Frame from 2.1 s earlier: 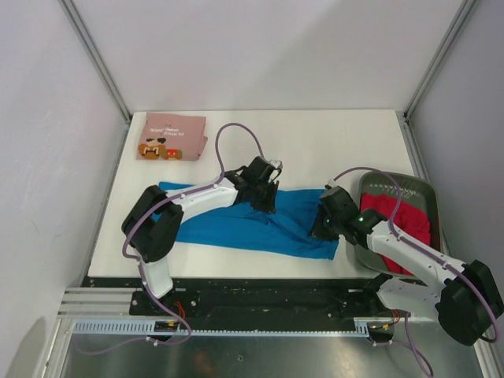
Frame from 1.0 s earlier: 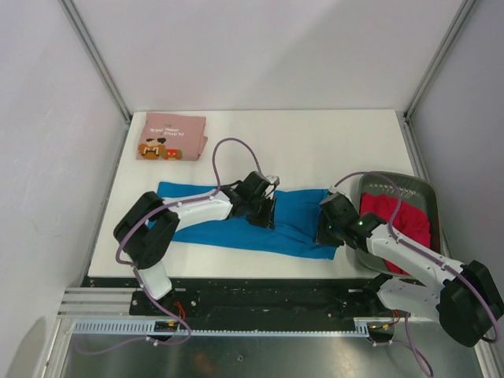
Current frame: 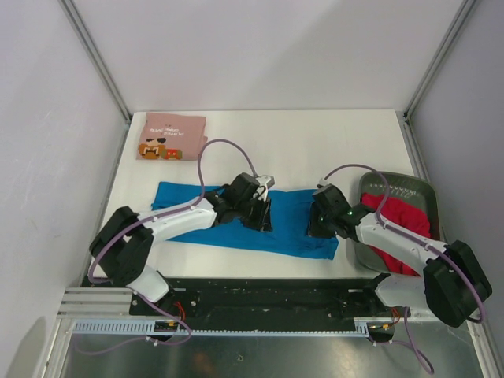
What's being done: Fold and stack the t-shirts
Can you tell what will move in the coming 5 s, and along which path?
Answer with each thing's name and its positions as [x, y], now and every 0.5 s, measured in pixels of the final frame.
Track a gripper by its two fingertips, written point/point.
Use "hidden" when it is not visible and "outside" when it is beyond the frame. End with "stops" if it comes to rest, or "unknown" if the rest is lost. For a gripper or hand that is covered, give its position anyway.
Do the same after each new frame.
robot's left gripper: [268, 228]/[272, 230] [276, 204]/[280, 204] [267, 199]/[271, 199] [268, 199]/[271, 198] [268, 197]/[271, 197] [267, 197]/[271, 196] [267, 197]/[271, 196] [267, 197]/[271, 196] [267, 197]/[271, 196] [265, 196]/[272, 195] [266, 177]/[275, 176]
robot's right gripper: [307, 233]/[312, 234] [327, 191]/[331, 193] [326, 191]/[331, 193] [324, 185]/[329, 187] [332, 192]/[332, 192] [337, 187]/[338, 187] [340, 187]/[343, 189] [328, 188]/[333, 190] [339, 199]/[339, 199] [328, 196]/[334, 199] [307, 238]/[319, 245]

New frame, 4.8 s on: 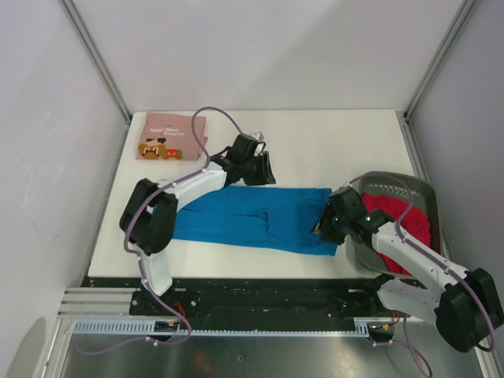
blue t-shirt: [249, 217] [249, 217] [248, 217] [247, 216] [248, 206] [259, 182] [264, 177] [272, 180] [283, 191] stops
robot's left gripper: [266, 183]/[275, 182] [262, 177]/[271, 176] [255, 181]/[264, 179] [250, 182]/[259, 180] [242, 187]/[251, 185] [234, 207]/[243, 206] [238, 228]/[245, 228] [258, 237]/[265, 238] [296, 254]/[302, 256] [253, 243]/[260, 244] [230, 244]/[237, 244]
robot's right gripper: [312, 232]/[321, 237] [309, 248]/[320, 259] [313, 240]/[321, 251] [315, 243]/[318, 247] [324, 219]/[324, 219] [321, 139]/[322, 140] [316, 133]/[327, 139] [325, 139]/[336, 146] [331, 164]/[343, 171] [306, 233]/[315, 237] [301, 263]/[307, 266]

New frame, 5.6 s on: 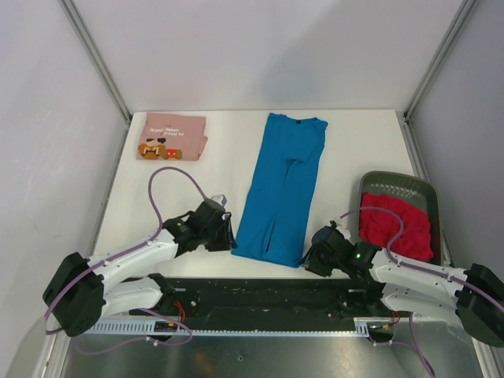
blue t-shirt: [283, 191] [283, 191] [283, 191] [283, 191] [283, 191] [284, 192] [284, 192] [286, 194] [289, 195] [290, 182] [291, 174]
robot's left gripper: [228, 246]/[236, 245] [227, 248]/[235, 247] [227, 248]/[235, 247] [227, 249]/[234, 248] [225, 252]/[234, 252] [232, 252]/[239, 251] [235, 252]/[241, 252] [240, 257]/[240, 257] [251, 242]/[251, 242] [267, 180]/[267, 180] [266, 172]/[266, 172]
robot's right gripper: [300, 264]/[306, 267] [300, 259]/[305, 263] [297, 261]/[303, 265] [293, 259]/[298, 263] [298, 263]/[298, 263] [300, 264]/[300, 264] [300, 265]/[300, 265] [303, 269]/[303, 269] [309, 247]/[309, 247] [315, 197]/[315, 197] [318, 185]/[318, 185]

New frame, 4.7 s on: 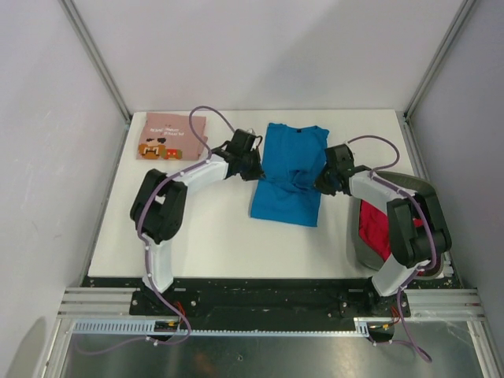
robot's left gripper: [265, 177]/[265, 177] [267, 168]/[267, 168] [266, 167]/[266, 167] [257, 162]/[268, 159] [273, 171]/[273, 171] [274, 178]/[274, 178] [270, 174]/[272, 173] [266, 164]/[271, 162] [263, 162]/[269, 160] [265, 163]/[265, 163] [261, 162]/[266, 162]
robot's right gripper: [315, 187]/[315, 187] [319, 179]/[319, 179] [320, 176]/[320, 176] [320, 161]/[327, 167] [303, 174]/[305, 175] [299, 166]/[300, 167] [306, 168]/[307, 168] stops

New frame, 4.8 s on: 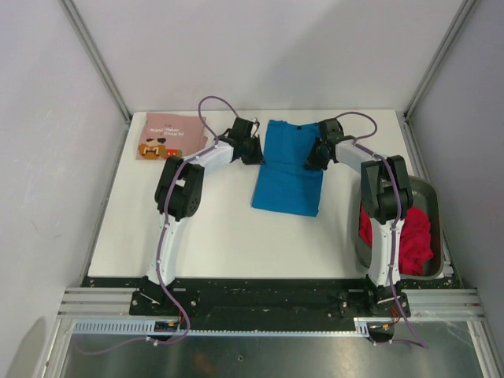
robot's left gripper: [264, 163]/[264, 163] [250, 161]/[261, 159] [249, 186]/[253, 185] [252, 200]/[254, 200] [251, 204]/[253, 203] [250, 204]/[253, 203] [249, 206]/[252, 205] [248, 207]/[252, 206] [249, 206]/[253, 204] [251, 206]/[256, 205] [253, 206]/[257, 205]
robot's right gripper: [306, 167]/[308, 168] [306, 152]/[312, 155] [314, 182]/[318, 184] [312, 213]/[313, 214] [315, 215]/[318, 217] [316, 211]/[321, 215] [315, 214]/[320, 217] [313, 215]/[314, 215] stops

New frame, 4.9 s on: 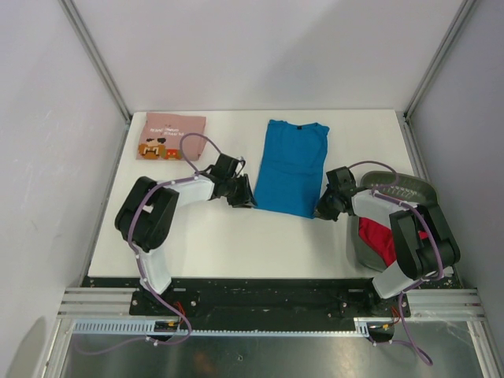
blue t-shirt: [291, 169] [291, 171] [285, 197] [282, 208] [283, 199] [283, 193] [282, 179] [280, 175] [277, 174] [276, 174] [277, 182]
robot's left gripper: [252, 206]/[257, 205] [257, 210]/[257, 210] [251, 243]/[251, 243] [247, 252]/[247, 252] [248, 214]/[248, 214] [250, 188]/[250, 188] [251, 155]/[251, 155] [246, 162]/[246, 162] [242, 160]/[242, 160] [231, 167]/[240, 162] [237, 179]/[247, 174]
robot's right gripper: [315, 215]/[315, 215] [317, 216]/[317, 216] [319, 242]/[319, 242] [323, 255]/[323, 255] [324, 219]/[324, 219] [322, 190]/[322, 190] [312, 153]/[312, 153] [302, 151]/[304, 152] [306, 152]/[314, 157] [300, 167]/[309, 171] [300, 193]/[309, 197]

